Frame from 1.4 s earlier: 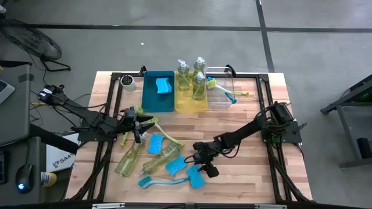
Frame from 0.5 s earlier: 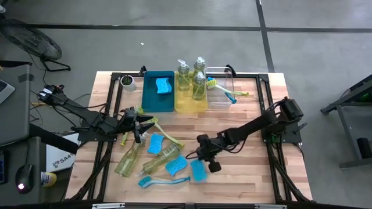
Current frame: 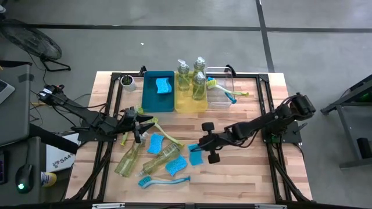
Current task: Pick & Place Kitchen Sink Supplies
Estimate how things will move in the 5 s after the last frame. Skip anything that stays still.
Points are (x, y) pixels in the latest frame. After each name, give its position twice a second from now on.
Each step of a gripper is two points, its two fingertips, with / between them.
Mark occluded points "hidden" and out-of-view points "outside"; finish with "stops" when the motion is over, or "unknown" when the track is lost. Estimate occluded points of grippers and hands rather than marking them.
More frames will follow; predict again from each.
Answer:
blue sponge: (195, 154) (190, 141) (185, 128) (180, 115) (179, 115) (178, 115) (177, 115) (176, 115) (175, 108) (166, 96) (158, 84)
robot's left gripper: (153, 117)/(154, 123) (156, 120)/(157, 126) (161, 114)/(164, 123) (167, 114)/(168, 122) (170, 114)/(172, 122) (172, 115)/(174, 123) (173, 118)/(174, 120) (173, 119)/(173, 119) (171, 112)/(172, 112) (164, 99)/(164, 99) (154, 89)/(154, 89)
robot's right gripper: (198, 145)/(198, 145) (191, 129)/(191, 129) (190, 119)/(190, 119) (188, 109)/(188, 109) (186, 110)/(186, 110) (184, 110)/(184, 110) (184, 109)/(184, 109) (184, 110)/(185, 109) (190, 110)/(195, 101) (197, 114)/(202, 105) (198, 121)/(203, 112)

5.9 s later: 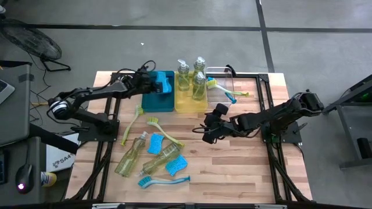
blue sponge: (160, 82) (163, 82) (162, 83) (160, 84) (160, 84) (160, 84) (157, 86) stops
robot's left gripper: (158, 85)/(158, 85) (161, 85)/(161, 85) (160, 86)/(163, 86) (159, 87)/(165, 87) (159, 87)/(165, 87) (159, 85)/(165, 86) (154, 88)/(161, 89) (151, 90)/(158, 93) (152, 110)/(158, 116) (147, 120)/(153, 127) (144, 136)/(149, 143)
robot's right gripper: (201, 124)/(205, 114) (201, 124)/(205, 115) (201, 125)/(205, 116) (202, 125)/(206, 116) (202, 125)/(207, 116) (203, 127)/(207, 117) (203, 127)/(207, 118) (203, 125)/(208, 116) (194, 141)/(195, 131) (187, 149)/(186, 138) (190, 146)/(189, 135)

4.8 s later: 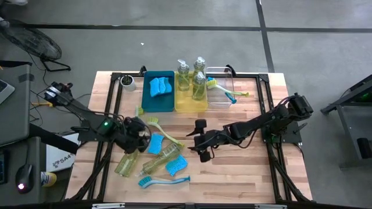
green soap pump bottle: (131, 156) (131, 156) (131, 156) (131, 156) (131, 156) (130, 156) (130, 155) (131, 153) (156, 126) (177, 100) (183, 88)
robot's left gripper: (146, 129)/(151, 136) (138, 138)/(144, 144) (135, 137)/(142, 143) (132, 139)/(142, 147) (136, 138)/(146, 145) (136, 139)/(143, 145) (138, 140)/(145, 146) (139, 135)/(146, 142) (161, 114)/(167, 123) (183, 84)/(190, 92) (187, 76)/(192, 84)
robot's right gripper: (188, 147)/(186, 137) (192, 146)/(191, 135) (192, 146)/(192, 135) (194, 146)/(193, 136) (194, 147)/(194, 136) (195, 147)/(195, 136) (195, 147)/(195, 136) (204, 142)/(205, 132) (211, 142)/(213, 132) (217, 133)/(221, 124) (218, 132)/(222, 123)

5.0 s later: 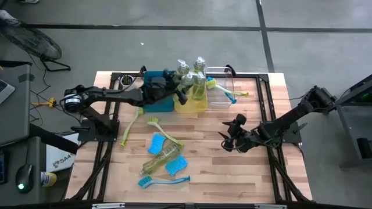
robot's left gripper: (187, 76)/(192, 84) (182, 72)/(186, 80) (185, 76)/(188, 84) (186, 74)/(189, 82) (186, 74)/(189, 81) (185, 73)/(189, 80) (185, 72)/(189, 81) (184, 72)/(189, 82) (182, 74)/(186, 84) (176, 78)/(179, 88) (168, 95)/(170, 105)

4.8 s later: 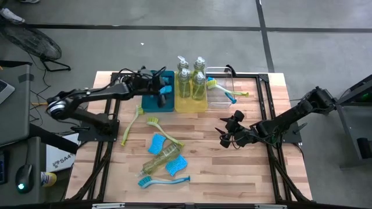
robot's left gripper: (172, 85)/(175, 95) (159, 104)/(162, 115) (147, 107)/(153, 118) (146, 118)/(151, 129) stops
robot's right gripper: (215, 128)/(219, 119) (212, 132)/(215, 123) (199, 138)/(199, 127) (187, 151)/(183, 141) (182, 156)/(178, 146) (178, 155)/(173, 144) (175, 156)/(169, 145) (174, 156)/(168, 145) (177, 157)/(171, 147) (177, 154)/(173, 146) (177, 153)/(172, 145)

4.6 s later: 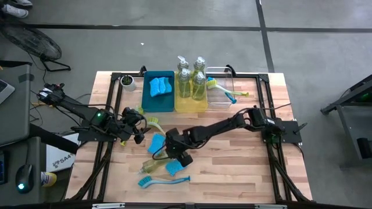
green soap pump bottle: (160, 160) (162, 154) (165, 149) (174, 138) (189, 125) (193, 117) (186, 114) (179, 112) stops
robot's left gripper: (145, 118)/(151, 128) (145, 118)/(151, 128) (145, 118)/(151, 128) (145, 118)/(151, 127) (147, 115)/(153, 125) (169, 112)/(174, 125) (184, 103)/(184, 117) (185, 102)/(184, 117) (185, 104)/(184, 114) stops
robot's right gripper: (177, 154)/(173, 146) (177, 152)/(173, 144) (179, 149)/(175, 141) (193, 137)/(191, 127) (208, 126)/(210, 116) (208, 124)/(210, 114) (202, 120)/(205, 110) (185, 119)/(187, 110) stops

